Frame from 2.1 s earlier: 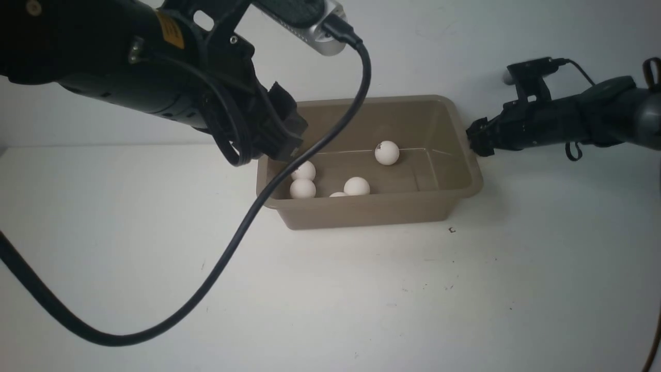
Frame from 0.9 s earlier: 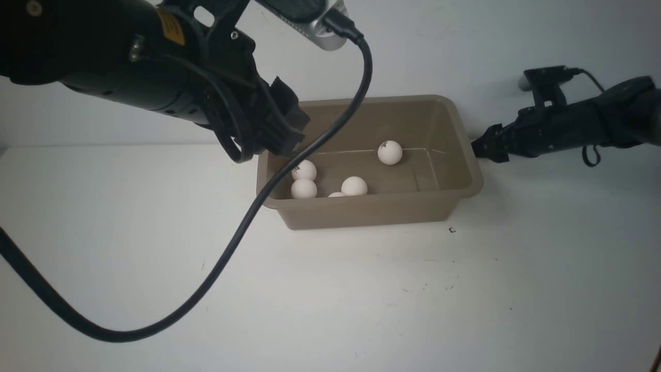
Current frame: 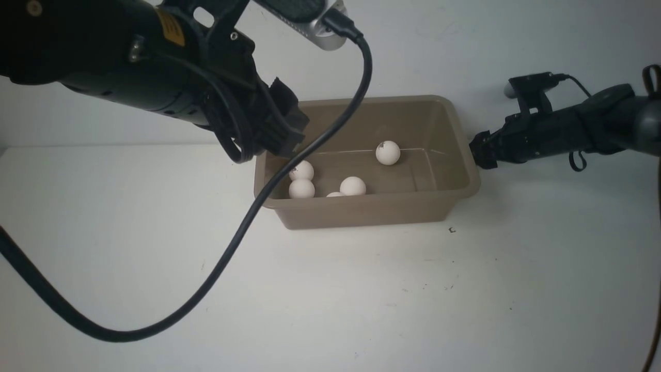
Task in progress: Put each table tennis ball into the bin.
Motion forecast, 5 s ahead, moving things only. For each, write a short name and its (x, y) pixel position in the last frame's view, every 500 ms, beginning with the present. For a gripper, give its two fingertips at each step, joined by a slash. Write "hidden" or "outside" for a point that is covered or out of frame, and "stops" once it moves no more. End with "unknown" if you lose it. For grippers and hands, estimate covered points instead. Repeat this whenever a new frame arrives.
brown plastic bin: (367, 162) (366, 162) (366, 162) (366, 162) (366, 162) (366, 162) (366, 162) (362, 162) (356, 162) stops
white table tennis ball: hidden hidden hidden (464, 104) (428, 132) (417, 169) (419, 163) (417, 165) (414, 169) stops
robot's left gripper: (269, 100)/(299, 125) (269, 101)/(299, 125) (265, 98)/(296, 123) (266, 95)/(297, 120) (267, 92)/(298, 117) (266, 99)/(296, 124) (269, 101)/(299, 125) (267, 107)/(297, 132) (263, 118)/(293, 143) stops
robot's right gripper: (461, 156)/(483, 150) (465, 160)/(483, 155) (468, 151)/(486, 146) (463, 111)/(480, 105) (404, 123)/(417, 113) (434, 105)/(460, 90) (493, 136)/(515, 126) (469, 158)/(491, 143) (461, 160)/(484, 148) (453, 136)/(480, 130) (448, 126)/(474, 125)

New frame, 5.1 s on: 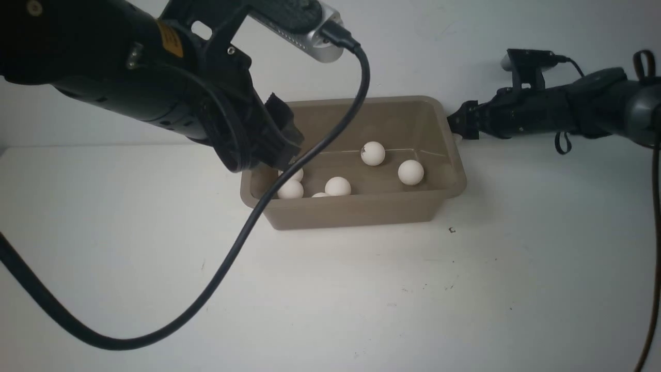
robot's left gripper: (263, 120)/(293, 143) (262, 120)/(293, 143) (262, 120)/(293, 144) (259, 118)/(290, 142) (261, 111)/(292, 135) (261, 111)/(292, 134) (257, 109)/(288, 133) stops
robot's right gripper: (446, 125)/(473, 124) (451, 107)/(478, 106) (449, 125)/(475, 124) (475, 95)/(497, 104) (470, 97)/(490, 111) (450, 113)/(471, 125) (443, 109)/(465, 122) (443, 121)/(466, 131) (473, 132)/(496, 141) (501, 87)/(520, 92) (533, 36)/(557, 38)

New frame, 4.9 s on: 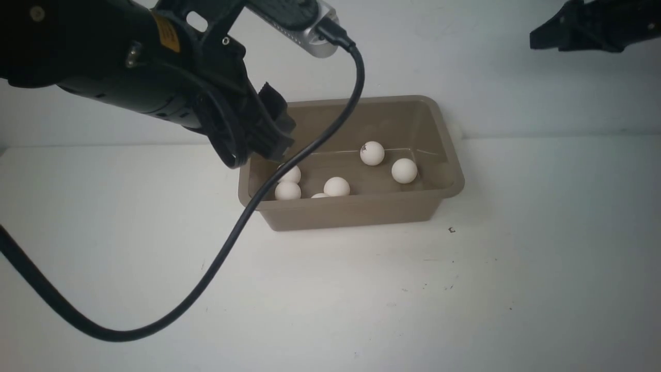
robot's left gripper: (255, 105)/(286, 129) (258, 96)/(289, 121) (258, 95)/(290, 119) (260, 90)/(291, 115) (258, 96)/(289, 121) (254, 106)/(285, 132) stops
robot's right gripper: (531, 44)/(554, 46) outside outside outside (543, 54)/(568, 40) (500, 96)/(526, 93) (474, 96)/(502, 95) (463, 117)/(490, 117) (450, 120)/(476, 121) (444, 130)/(470, 131) (440, 127)/(465, 128)

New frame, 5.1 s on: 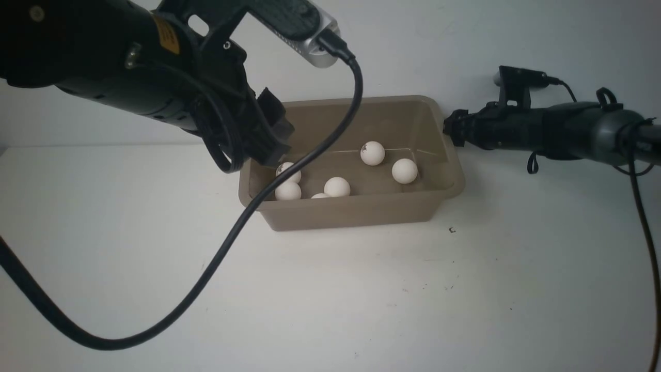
robot's right gripper: (439, 128)/(464, 129) (436, 126)/(460, 128) (442, 117)/(463, 123) (439, 124)/(459, 132) (448, 122)/(462, 132) (436, 137)/(452, 145) (437, 139)/(455, 146) (428, 140)/(446, 148) (421, 146)/(439, 153) (423, 153)/(440, 160) (429, 153)/(442, 157)

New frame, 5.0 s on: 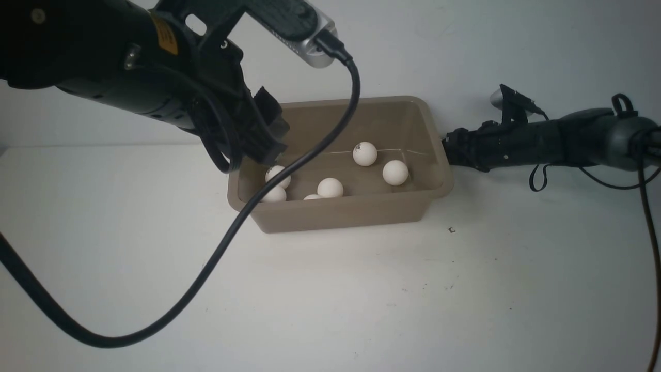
white table tennis ball: (396, 173) (396, 173) (396, 173) (396, 164) (396, 155) (396, 149) stops
white table tennis ball: hidden (438, 124) (416, 86) (372, 123) (328, 160) (303, 184) (308, 186) (314, 187) stops
robot's left gripper: (250, 105)/(280, 132) (247, 103)/(277, 130) (249, 103)/(278, 130) (268, 91)/(299, 115) (284, 91)/(317, 112) (293, 92)/(326, 112) (301, 92)/(333, 114) (304, 78)/(336, 99) (304, 75)/(337, 96) stops
robot's right gripper: (429, 153)/(442, 157) (447, 125)/(460, 128) (428, 81)/(439, 82) (379, 133)/(394, 128) outside outside outside outside (631, 290)/outside (647, 327)/outside (635, 358)/outside

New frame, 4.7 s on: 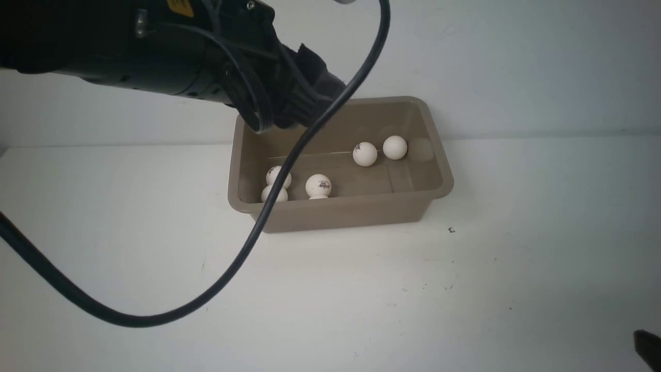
robot's left gripper: (304, 72)/(337, 93) (308, 71)/(341, 91) (350, 49)/(384, 68) (368, 30)/(404, 44) outside (63, 190)/(108, 206) outside/(28, 356) outside stops
robot's right gripper: (646, 342)/outside (640, 350)/outside (632, 370)/outside outside outside outside outside outside outside outside (647, 336)/outside

